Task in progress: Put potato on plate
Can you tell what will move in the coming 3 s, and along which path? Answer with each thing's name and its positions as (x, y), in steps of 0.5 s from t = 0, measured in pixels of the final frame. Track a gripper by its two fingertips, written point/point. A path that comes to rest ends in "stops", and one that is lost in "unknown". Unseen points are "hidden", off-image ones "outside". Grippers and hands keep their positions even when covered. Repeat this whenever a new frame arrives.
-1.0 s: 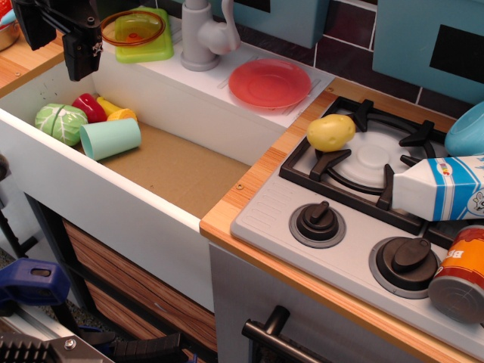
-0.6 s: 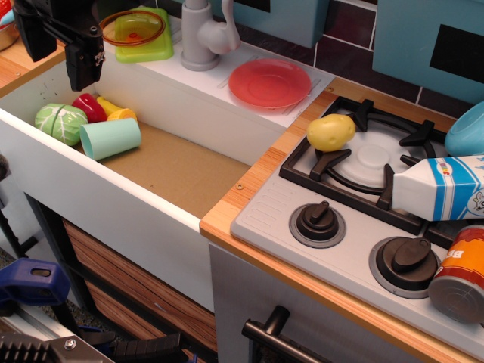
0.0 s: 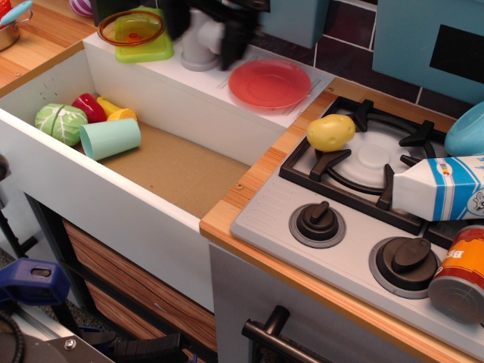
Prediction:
yellow potato: (330, 132) (330, 132) (330, 132) (330, 132) (324, 129) (302, 88) (254, 57)
black robot gripper: (175, 38)/(228, 68) (276, 74)/(328, 107) (328, 104)/(377, 138) (310, 120)/(352, 151) (301, 133)/(338, 151) (281, 91)/(315, 113) (236, 62)/(264, 79)

